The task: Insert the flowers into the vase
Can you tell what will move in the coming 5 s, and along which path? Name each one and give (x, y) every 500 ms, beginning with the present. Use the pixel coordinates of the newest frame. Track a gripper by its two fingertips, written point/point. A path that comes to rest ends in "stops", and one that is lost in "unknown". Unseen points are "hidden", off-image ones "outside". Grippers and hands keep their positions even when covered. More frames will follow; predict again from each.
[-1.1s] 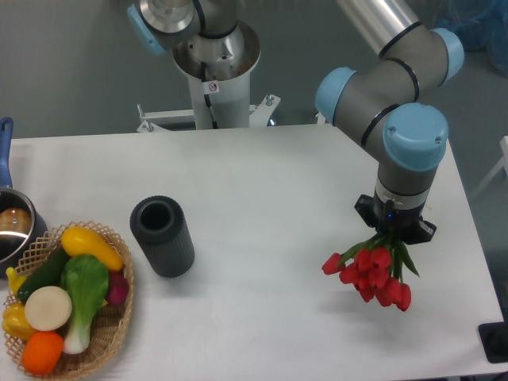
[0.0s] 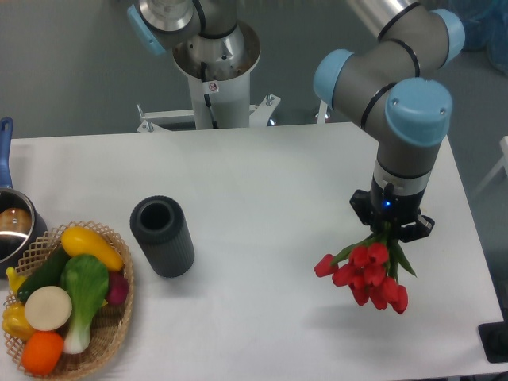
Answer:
red tulip bouquet: (369, 268) (360, 287) (325, 294) (281, 249) (237, 205) (194, 160) (165, 132) (152, 154) (141, 168) (133, 186) (133, 195)
gripper: (384, 240)/(384, 240) (372, 262)/(372, 262) (335, 277)/(335, 277) (294, 261)/(294, 261) (241, 228)/(241, 228) (205, 172)/(205, 172) (173, 144)/(173, 144) (163, 167)/(163, 167) (151, 178)/(151, 178) (143, 195)/(143, 195) (142, 203)/(142, 203)

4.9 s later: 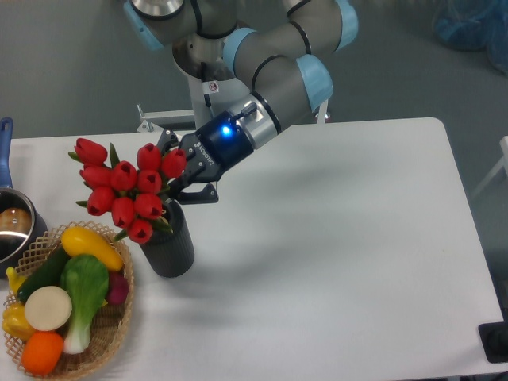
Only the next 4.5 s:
red tulip bouquet: (133, 194) (134, 200) (134, 206) (133, 205) (133, 213) (133, 213) (133, 213) (133, 214) (134, 219) (134, 224)
dark ribbed cylindrical vase: (163, 237) (163, 237) (163, 237) (163, 237) (163, 237) (163, 237) (163, 237) (163, 238) (164, 243) (165, 248)
gripper: (141, 200)/(141, 200) (143, 206)/(143, 206) (144, 214)/(143, 213) (143, 215)/(140, 209) (153, 223)/(135, 196) (184, 223)/(156, 185) (240, 200)/(203, 169) (317, 174)/(272, 153) (377, 163)/(330, 152) (429, 147)/(381, 141)

